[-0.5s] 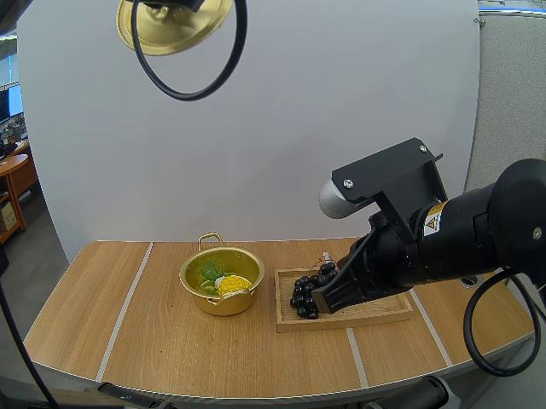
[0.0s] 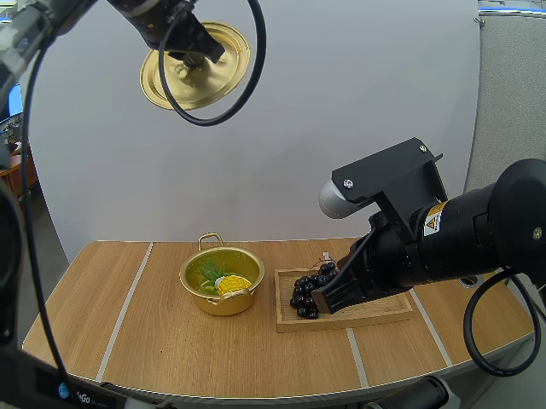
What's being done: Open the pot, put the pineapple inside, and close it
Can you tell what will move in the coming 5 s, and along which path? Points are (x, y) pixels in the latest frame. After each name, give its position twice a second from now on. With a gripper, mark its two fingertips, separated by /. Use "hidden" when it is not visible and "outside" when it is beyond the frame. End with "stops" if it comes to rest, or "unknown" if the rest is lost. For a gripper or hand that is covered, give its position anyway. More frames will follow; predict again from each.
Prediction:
gold pot lid: (195, 66) (207, 135) (219, 205) (224, 233) (223, 251) (220, 267) (218, 260) (220, 267) stops
left gripper: (201, 63)/(189, 59) (213, 133)/(201, 129) (224, 204)/(214, 199) (229, 232)/(218, 227) (228, 249)/(218, 244) (225, 264)/(215, 259) (224, 258)/(214, 253) (226, 266)/(216, 261) (228, 269)/(217, 264) (229, 273)/(212, 260) (230, 264)/(202, 240)

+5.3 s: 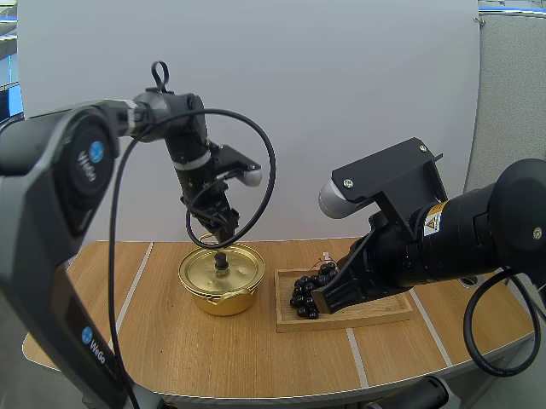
left gripper: (226, 241)/(197, 218) (204, 199)/(172, 170) (170, 169)/(143, 138) (136, 138)/(114, 106) (102, 107)/(84, 73) (49, 177)/(41, 104) (87, 225)/(52, 151) (145, 217)/(89, 176) (183, 253)/(125, 212) (196, 288)/(144, 245) (201, 306)/(149, 264)
right gripper: (318, 302)/(343, 268) (318, 302)/(343, 268) (318, 302)/(343, 268) (318, 302)/(343, 268) (317, 302)/(343, 268) (313, 280)/(344, 250) (333, 232)/(370, 201) (342, 214)/(386, 176) (333, 263)/(379, 223) (327, 308)/(372, 267) (325, 323)/(368, 283)

